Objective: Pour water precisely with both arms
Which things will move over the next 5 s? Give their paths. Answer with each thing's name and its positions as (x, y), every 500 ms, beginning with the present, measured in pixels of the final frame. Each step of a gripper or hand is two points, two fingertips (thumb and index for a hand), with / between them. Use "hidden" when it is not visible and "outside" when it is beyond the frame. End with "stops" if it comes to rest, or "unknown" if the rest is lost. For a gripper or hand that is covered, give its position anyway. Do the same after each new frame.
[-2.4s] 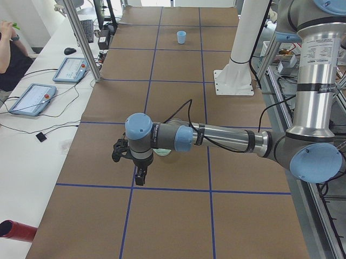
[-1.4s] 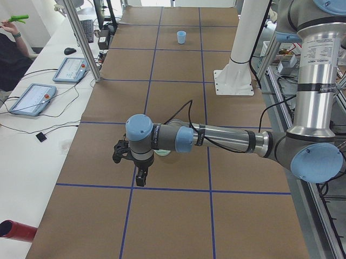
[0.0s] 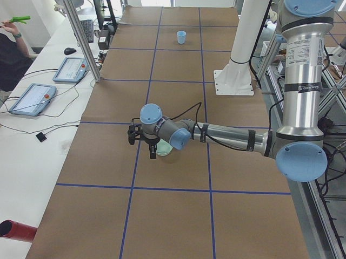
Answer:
pale green bowl: (163, 148) (163, 148) (163, 148) (163, 148) (160, 124) (157, 98) (154, 72) (154, 72) (155, 76) stops
green-handled reaching tool: (16, 20) (16, 20) (16, 20) (16, 21) (16, 21) (16, 21) (16, 21) (16, 21) (16, 21) (15, 25) (15, 30)
hand on the right: (3, 26)/(5, 22) (3, 26)/(6, 22) (3, 26)/(6, 22) (3, 26)/(6, 22) (3, 26)/(6, 22) (3, 26)/(6, 22) (3, 26)/(6, 22) (3, 26)/(6, 22) (3, 26)/(6, 22) (4, 28)/(7, 25) (4, 31)/(8, 28)
robot's left gripper: (157, 156)/(157, 141) (162, 163)/(162, 148) (164, 160)/(164, 148) (165, 153)/(165, 152) (160, 134)/(160, 133) (155, 92)/(155, 91) (159, 76)/(159, 76) (158, 77)/(158, 77) (159, 81)/(159, 81) (160, 83)/(158, 80) (158, 76)/(154, 68)

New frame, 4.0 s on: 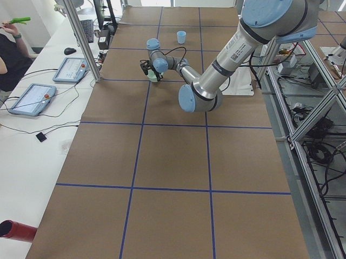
green-handled reaching tool: (16, 21) (15, 26) (15, 31) (15, 35) (16, 39) (18, 43) (18, 45) stops
hand on the left: outside outside outside (26, 38)/(31, 37) (29, 44)/(34, 43) (32, 50)/(38, 49) (33, 52)/(39, 51) (34, 53)/(40, 53) stops
hand on the right: (3, 26)/(6, 22) (4, 29)/(7, 25) (4, 31)/(9, 28) (6, 34)/(10, 32) (8, 38)/(13, 37) (10, 42)/(15, 43) (12, 44)/(17, 45) (14, 46)/(19, 46) (15, 47)/(21, 48) stops
robot's left gripper: (159, 81)/(159, 81) (160, 83)/(158, 80) (158, 76)/(154, 67) (159, 74)/(154, 65) (159, 76)/(155, 67) (160, 79)/(155, 70) (160, 80)/(155, 71) stops
robot's right gripper: outside outside outside outside (172, 10)/(174, 3) (179, 19)/(182, 13) (184, 28)/(187, 21) (186, 32)/(189, 26) (187, 34)/(190, 29) (188, 37)/(192, 31) (188, 40)/(191, 34)

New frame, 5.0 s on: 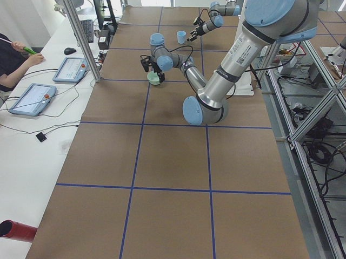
robot's right gripper: (188, 40)/(191, 34) (186, 39)/(189, 33) (184, 40)/(187, 33) (183, 39)/(186, 33) (182, 40)/(185, 33) (181, 39)/(184, 33) (180, 40)/(183, 33) (179, 41)/(183, 34) (178, 40)/(182, 33) (177, 39)/(181, 32) (176, 37)/(179, 32)

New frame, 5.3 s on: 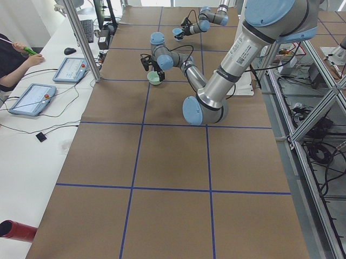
light blue cup: (178, 34) (170, 34) (163, 33) (159, 37) (159, 46) (159, 55) (158, 60) (157, 59) stops
hand on the right: (16, 47)/(23, 48) (16, 47)/(23, 48) (16, 47)/(23, 48) (16, 47)/(23, 48) (16, 47)/(23, 48) (16, 47)/(23, 48) (14, 46)/(20, 47) (10, 42)/(15, 46) (6, 37)/(9, 40) (1, 27)/(1, 22) (1, 27)/(1, 21)
robot's left gripper: (160, 80)/(156, 71) (156, 79)/(152, 69) (151, 90)/(149, 79) (146, 97)/(144, 86) (145, 102)/(144, 90) (144, 103)/(144, 91) (142, 107)/(142, 95) (142, 109)/(142, 97) (142, 110)/(142, 98) stops
robot's right gripper: (173, 36)/(176, 31) (166, 33)/(167, 28) (160, 35)/(158, 30) (157, 48)/(153, 42) (159, 56)/(154, 50) (163, 62)/(158, 56) (162, 69)/(156, 63) (162, 67)/(155, 61) (162, 62)/(155, 56) (163, 60)/(156, 55) (164, 61)/(157, 55)

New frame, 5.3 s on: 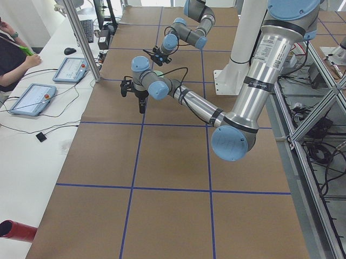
light blue cup: (155, 59) (157, 53) (158, 44) (159, 30) (160, 16) (163, 11) (166, 14) (168, 18) (170, 21) (173, 23) (174, 24)
robot's right gripper: (164, 62)/(157, 56) (163, 62)/(157, 56) (160, 52)/(157, 46) (158, 34)/(158, 28) (157, 20)/(160, 14) (162, 14)/(165, 9) (164, 17)/(167, 12) (167, 22)/(170, 18) (169, 25)/(172, 20) (172, 27)/(174, 22) (173, 26)/(175, 21)

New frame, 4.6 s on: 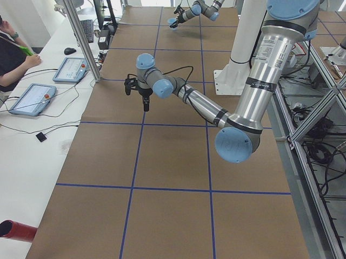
pale green bowl: hidden hidden hidden hidden hidden (155, 78) (155, 78) (155, 78) (155, 78) (155, 78) (149, 73)
robot's left gripper: (146, 111)/(146, 98) (146, 111)/(146, 98) (146, 112)/(146, 99) (146, 112)/(146, 99) (145, 109)/(145, 96) (143, 94)/(142, 82) (150, 82)/(148, 72) (156, 82)/(154, 73) (159, 86)/(157, 77) (159, 86)/(157, 80) (155, 79)/(155, 78)
robot's right gripper: (172, 27)/(174, 22) (173, 26)/(175, 21) (172, 25)/(175, 19) (172, 24)/(175, 17) (170, 19)/(173, 11) (165, 12)/(165, 4) (161, 7)/outside (162, 7)/(160, 1) stops

